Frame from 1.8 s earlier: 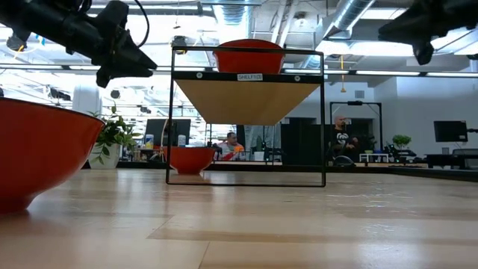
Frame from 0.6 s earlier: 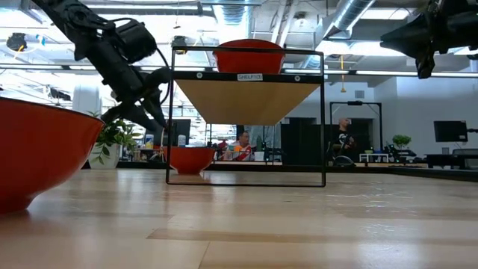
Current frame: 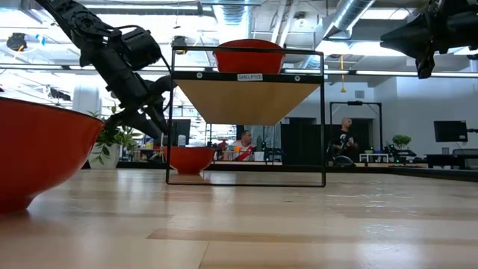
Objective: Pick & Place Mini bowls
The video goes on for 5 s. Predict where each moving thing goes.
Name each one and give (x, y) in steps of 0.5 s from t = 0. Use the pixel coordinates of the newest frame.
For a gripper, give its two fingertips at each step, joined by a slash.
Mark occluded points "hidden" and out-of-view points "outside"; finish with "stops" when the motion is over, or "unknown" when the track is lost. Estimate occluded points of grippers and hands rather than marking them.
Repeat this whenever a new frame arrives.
red mini bowl with floral interior: (190, 159) (190, 159) (190, 159) (190, 159) (190, 159) (189, 159) (187, 159) (177, 149) (157, 130) (145, 98) (155, 31)
robot's left gripper: (158, 138)/(165, 134) (161, 149)/(169, 144) (162, 152)/(169, 147) (163, 151)/(169, 148) (163, 151)/(168, 148) (162, 153)/(168, 150) (164, 155)/(168, 153) (164, 155)/(165, 154) (137, 138)/(138, 138) (128, 107)/(129, 106) (153, 45)/(153, 45)
robot's right gripper: (379, 40)/(379, 44) (379, 40)/(379, 44) (379, 40)/(379, 44) (379, 40)/(379, 44) (379, 40)/(379, 44) (379, 39)/(379, 44) (379, 40)/(379, 44) (379, 40)/(379, 44) (379, 40)/(379, 44) (381, 22)/(380, 27) (380, 23)/(379, 28)

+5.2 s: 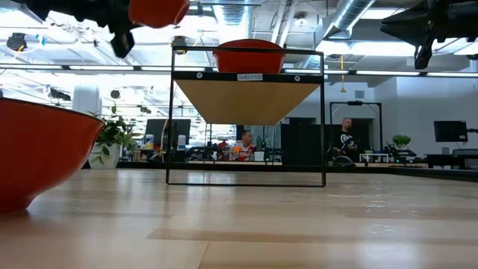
red mini bowl with floral interior: (158, 9) hidden hidden hidden (196, 0) (222, 1) (249, 2) (271, 10) (267, 18) (265, 22) (265, 23)
robot's left gripper: (158, 22)/(158, 22) outside outside outside (191, 11)/(191, 11) outside (234, 10)/(234, 10) (253, 16)/(253, 16) (249, 17)/(249, 17) stops
robot's right gripper: (380, 23)/(379, 28) (380, 23)/(379, 28) (380, 24)/(379, 29) (380, 25)/(379, 29) (380, 25)/(379, 30) (380, 26)/(379, 31) outside outside (304, 6)/(307, 12) (285, 5)/(291, 13) (283, 14)/(288, 18)

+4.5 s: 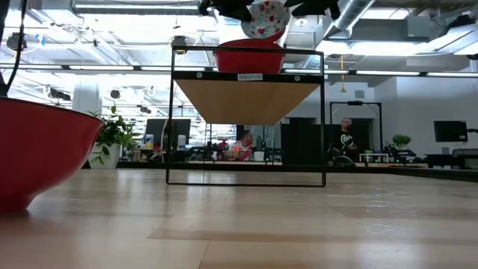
red mini bowl with floral interior: (265, 22) (265, 23) (265, 24) (265, 24) (266, 21) (272, 19) (277, 18) (288, 13) (299, 5) (296, 0) (264, 2)
robot's left gripper: (247, 19)/(247, 19) (247, 20)/(247, 20) (249, 18)/(249, 18) (250, 17)/(250, 17) (252, 16)/(252, 15) (257, 9)/(258, 9) (260, 7)/(260, 7) (256, 3)/(261, 0) (235, 3)/(242, 0) (187, 27)/(193, 24) (169, 47)/(174, 44)
robot's right gripper: (285, 5)/(291, 13) (283, 14)/(288, 18) (284, 17)/(286, 18) (285, 17)/(285, 17) (283, 16)/(285, 18) (284, 18)/(286, 20) (287, 23)/(287, 23) (290, 25)/(290, 25) (299, 20)/(299, 20) (296, 1)/(296, 1) (268, 13)/(268, 13)

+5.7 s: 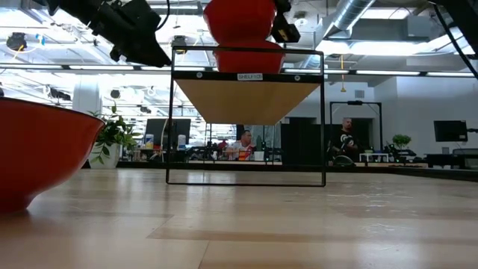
red mini bowl with floral interior: (240, 20) (244, 27) (247, 34) (247, 38) (247, 38) (246, 37) (247, 44) stops
robot's left gripper: (165, 66)/(170, 64) (164, 63)/(169, 61) (164, 62)/(169, 60) (164, 62)/(170, 60) (164, 62)/(170, 60) (165, 61)/(170, 58) (165, 60)/(171, 58) (165, 59)/(171, 57) (166, 59)/(171, 56) (160, 60)/(164, 57) (159, 23)/(160, 15)
robot's right gripper: (252, 44)/(252, 44) (261, 48)/(261, 48) (259, 51)/(259, 51) (258, 58)/(258, 58) (257, 58)/(258, 58) (255, 58)/(255, 58) (255, 58)/(255, 60) (255, 56)/(258, 61) (274, 43)/(277, 48) (310, 24)/(310, 27) (323, 32)/(323, 37)

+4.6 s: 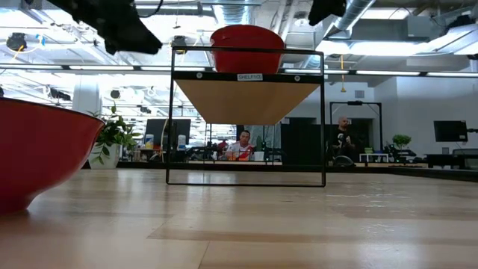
robot's left gripper: (159, 54)/(162, 49) (160, 19)/(160, 11) outside outside outside (59, 23)/(61, 3) (30, 56)/(34, 33) (19, 88)/(36, 71) outside outside outside
robot's right gripper: (310, 21)/(310, 24) (328, 39)/(328, 43) (334, 47)/(334, 52) (331, 45)/(331, 51) (338, 47)/(337, 53) (344, 60)/(342, 66) (345, 65)/(344, 71) stops

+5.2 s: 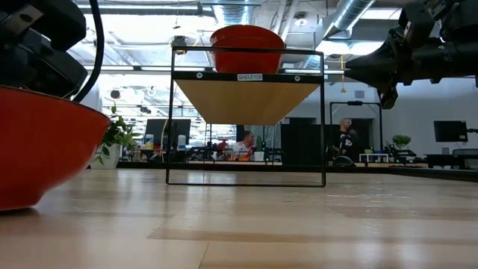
red mini bowl with dark rim: (43, 143) (63, 41) hidden hidden (240, 0) (239, 1) (237, 2) (235, 4) (237, 2) stops
robot's left gripper: outside outside outside outside outside (225, 1)/(225, 1) outside (221, 1)/(221, 1) outside outside outside
robot's right gripper: (345, 66)/(343, 71) (345, 65)/(343, 71) (347, 34)/(345, 41) (350, 26)/(347, 33) outside outside outside outside outside outside outside

